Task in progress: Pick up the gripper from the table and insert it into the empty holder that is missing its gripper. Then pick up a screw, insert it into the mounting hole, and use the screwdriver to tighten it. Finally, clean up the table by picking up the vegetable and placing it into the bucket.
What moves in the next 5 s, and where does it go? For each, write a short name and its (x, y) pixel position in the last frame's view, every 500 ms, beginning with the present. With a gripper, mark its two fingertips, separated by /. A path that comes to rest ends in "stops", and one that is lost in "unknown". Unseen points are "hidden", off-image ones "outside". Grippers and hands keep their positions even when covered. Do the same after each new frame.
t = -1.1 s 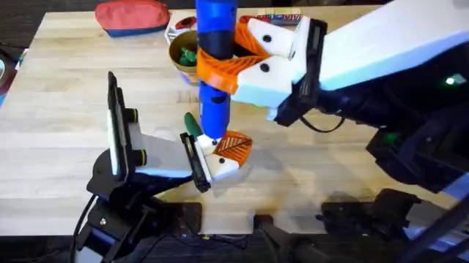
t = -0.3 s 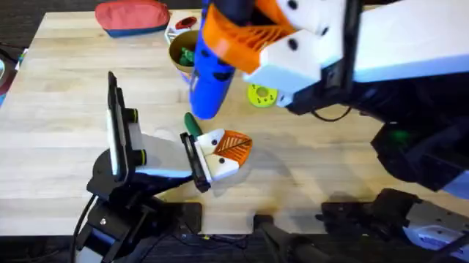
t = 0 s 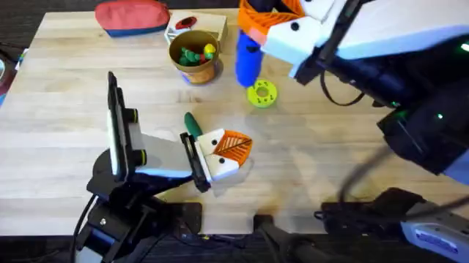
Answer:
blue electric screwdriver: (254, 31) (306, 20) (306, 64) (306, 62) stops
green toy cucumber: (193, 126) (193, 126) (193, 126) (193, 126) (193, 126) (193, 126) (193, 126) (193, 126) (193, 126) (193, 127) (190, 110)
left gripper: (251, 139)/(252, 142) (251, 139)/(252, 142) (251, 139)/(252, 142) (240, 127)/(251, 137) (229, 114)/(251, 133) (216, 107)/(246, 128) (192, 119)/(227, 119) (169, 131)/(208, 111) (178, 130)/(203, 119) (185, 128)/(199, 122) (182, 110)/(196, 104)
right gripper: (240, 18)/(247, 1) (291, 34)/(298, 17) (294, 73)/(300, 57) (286, 72)/(304, 50) (279, 71)/(309, 44) (273, 70)/(312, 39) stops

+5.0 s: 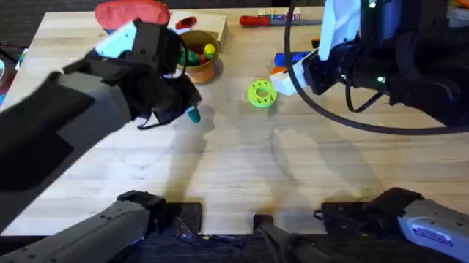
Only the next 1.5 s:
green toy cucumber: (190, 110) (191, 71) (192, 42) (193, 48)
left gripper: (182, 110)/(196, 104) (184, 72)/(197, 66) (183, 42)/(199, 34) (175, 45)/(207, 28)

